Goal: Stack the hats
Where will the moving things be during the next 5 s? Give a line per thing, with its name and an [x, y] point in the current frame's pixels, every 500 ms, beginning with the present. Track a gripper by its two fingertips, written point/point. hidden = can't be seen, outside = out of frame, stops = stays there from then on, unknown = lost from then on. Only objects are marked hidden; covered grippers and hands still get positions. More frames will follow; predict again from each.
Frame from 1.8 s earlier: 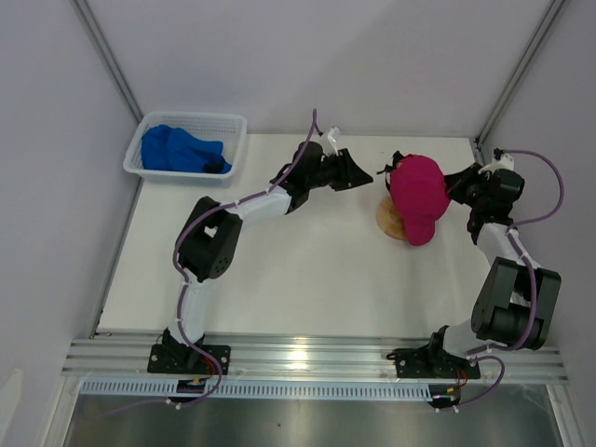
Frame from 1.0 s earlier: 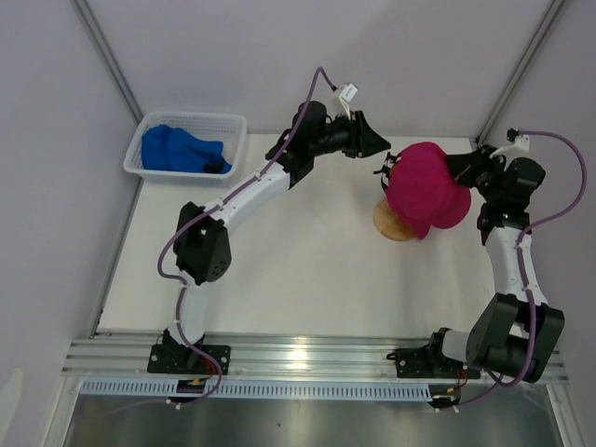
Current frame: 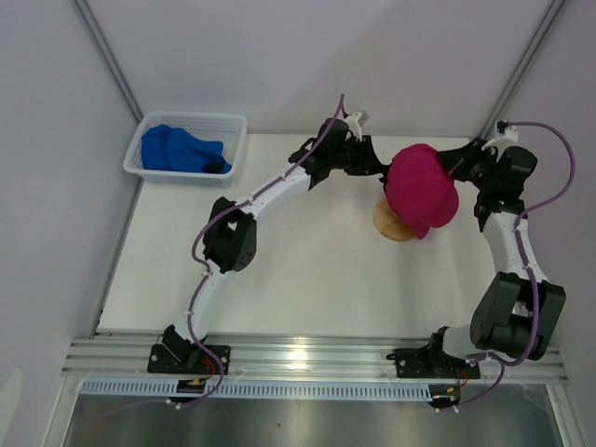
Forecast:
blue baseball cap: [194, 153] [194, 153] [194, 153] [194, 153] [194, 153] [194, 153] [195, 151] [199, 148] [248, 123] [284, 136] [291, 130]
robot's left gripper: [376, 170]/[384, 170] [374, 175]/[384, 175] [375, 175]/[385, 176] [349, 167]/[360, 168] [204, 105]/[227, 96] [159, 146]/[184, 133] [166, 147]/[185, 138] [187, 139]/[187, 139] [216, 65]/[216, 65] [279, 126]/[279, 126] [280, 112]/[280, 112]
robot's right gripper: [439, 153]/[439, 153] [434, 152]/[436, 153] [424, 159]/[442, 166] [443, 134]/[472, 145] [420, 145]/[449, 151] [411, 150]/[439, 156] [407, 147]/[434, 153] [397, 142]/[424, 147] [327, 156]/[347, 147] [348, 162]/[371, 152] [356, 142]/[368, 156]

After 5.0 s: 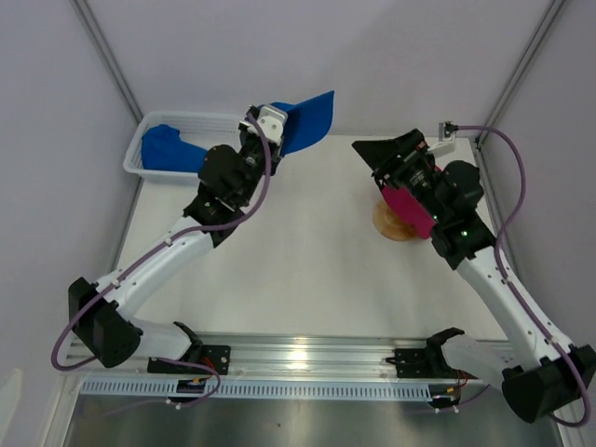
blue baseball cap: [291, 129] [301, 133] [316, 144] [303, 150] [297, 141] [304, 189] [319, 185] [319, 185] [319, 185] [319, 185] [296, 179]
robot's left gripper: [280, 112]/[280, 112] [300, 122]/[300, 122] [316, 137]/[316, 137] [316, 148]/[316, 148] [316, 146]/[321, 148] [313, 148]/[349, 167] [286, 164]/[318, 178] [283, 163]/[312, 166] [290, 169]/[315, 180] [289, 182]/[294, 185] [278, 156]/[284, 158]
robot's right gripper: [356, 142]/[368, 156] [345, 113]/[348, 137] [353, 88]/[355, 114] [348, 108]/[352, 119] [349, 115]/[349, 115] [363, 110]/[363, 110] [375, 112]/[375, 112] [362, 141]/[385, 143] [383, 145]/[412, 151] [388, 146]/[416, 155] [346, 143]/[369, 152]

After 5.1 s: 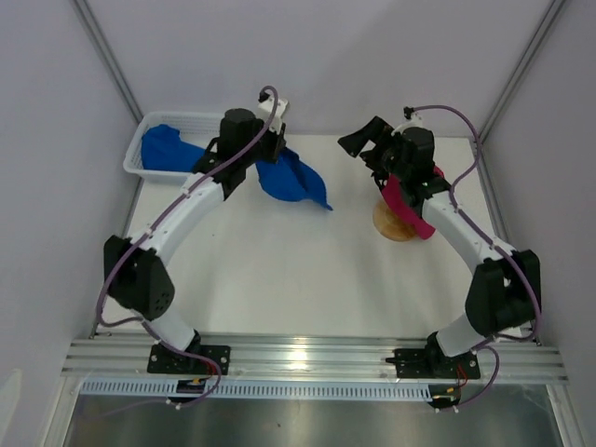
blue baseball cap: [291, 178] [263, 177] [255, 156] [238, 165] [251, 160] [245, 159] [232, 165] [237, 162] [250, 154] [272, 151] [299, 142]
robot's left gripper: [279, 140]/[285, 143] [265, 111]/[272, 112] [241, 92]/[248, 90] [235, 102]/[242, 99] [235, 101]/[242, 97] [234, 99]/[240, 95] [229, 106]/[232, 101] [228, 96]/[230, 90] [249, 86]/[250, 79] [258, 94]/[259, 86] [229, 99]/[232, 94]
robot's right gripper: [341, 140]/[361, 153] [318, 140]/[331, 147] [292, 202]/[314, 181] [281, 199]/[304, 170] [285, 199]/[311, 167] [271, 214]/[293, 182] [268, 204]/[290, 176] [267, 213]/[291, 184] [271, 208]/[298, 182] [273, 195]/[278, 190] [306, 175]/[306, 175]

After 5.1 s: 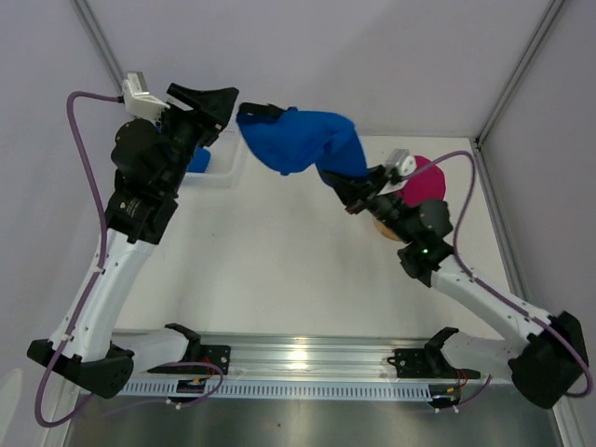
blue baseball cap: [303, 141] [354, 139] [383, 136] [402, 122] [404, 136] [413, 156] [418, 174] [423, 187] [420, 174] [418, 162] [428, 183]
robot's left gripper: [222, 103]/[234, 89] [202, 98]/[231, 83] [203, 102]/[238, 92] [220, 105]/[254, 100] [249, 114]/[280, 112] [299, 124]/[325, 131] [352, 131]/[378, 148] [356, 141]/[382, 158] [343, 150]/[370, 166] [298, 144]/[326, 151] [319, 143]/[344, 155]
robot's right gripper: [323, 169]/[323, 169] [385, 159]/[385, 159] [390, 149]/[390, 149] [405, 147]/[405, 147] [408, 159]/[408, 160] [424, 183]/[424, 183] [445, 197]/[446, 203] [457, 191]/[457, 191] [432, 164]/[432, 164] [452, 163]/[452, 164] [476, 180]/[475, 182]

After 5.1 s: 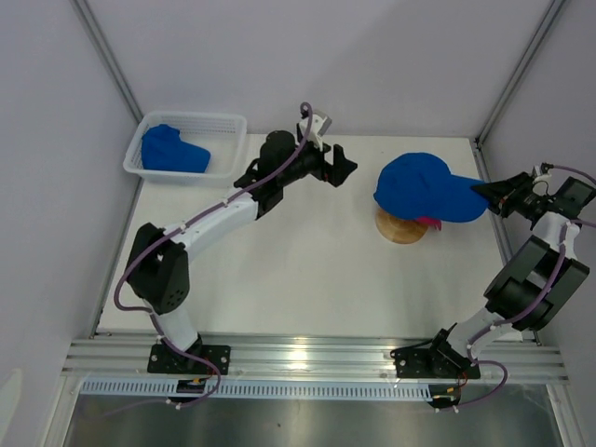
blue baseball cap: [426, 189] [425, 193] [425, 193] [425, 193] [425, 193] [424, 193] [420, 191] [415, 189] [412, 188] [411, 191] [412, 193]
robot's left gripper: [332, 148]/[356, 164] [335, 157]/[363, 163] [340, 185]/[360, 175] [356, 190]/[368, 176] [371, 195]/[381, 180] [379, 195]/[383, 187] [375, 197]/[375, 197] [368, 172]/[368, 172] [364, 161]/[364, 161] [356, 178]/[356, 178] [351, 187]/[362, 184]
robot's right gripper: [473, 186]/[473, 190] [475, 177]/[491, 200] [468, 200]/[486, 225] [463, 200]/[474, 226] [469, 193]/[478, 217] [470, 194]/[478, 215] [474, 201]/[475, 202] [472, 195]/[472, 195] [469, 201]/[469, 201] [469, 203]/[469, 203] [472, 192]/[472, 192]

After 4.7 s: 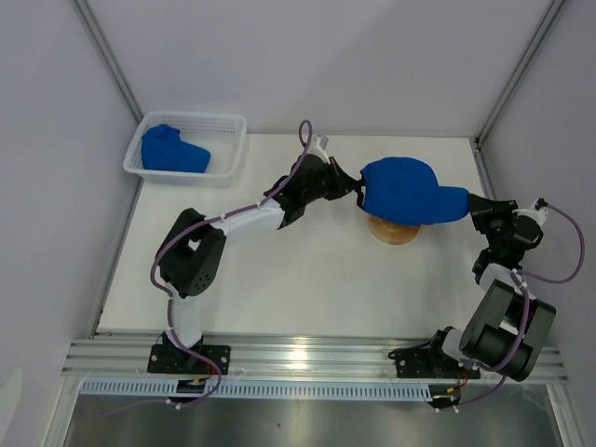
robot's left gripper: [356, 183]/[357, 183] [349, 193]/[361, 189] [352, 200]/[361, 196] [366, 199]/[366, 199] [359, 188]/[359, 188] [359, 178]/[359, 178] [361, 174]/[361, 174] [356, 193]/[356, 193] stops
robot's right gripper: [471, 195]/[471, 195] [471, 192]/[471, 193] [470, 192]/[470, 193] [469, 191]/[469, 191] [467, 195]/[468, 195] [468, 193]/[468, 193] [480, 190]/[480, 190] [481, 180]/[481, 180] [472, 163]/[472, 163] [463, 154]/[463, 154] [471, 200]/[471, 200]

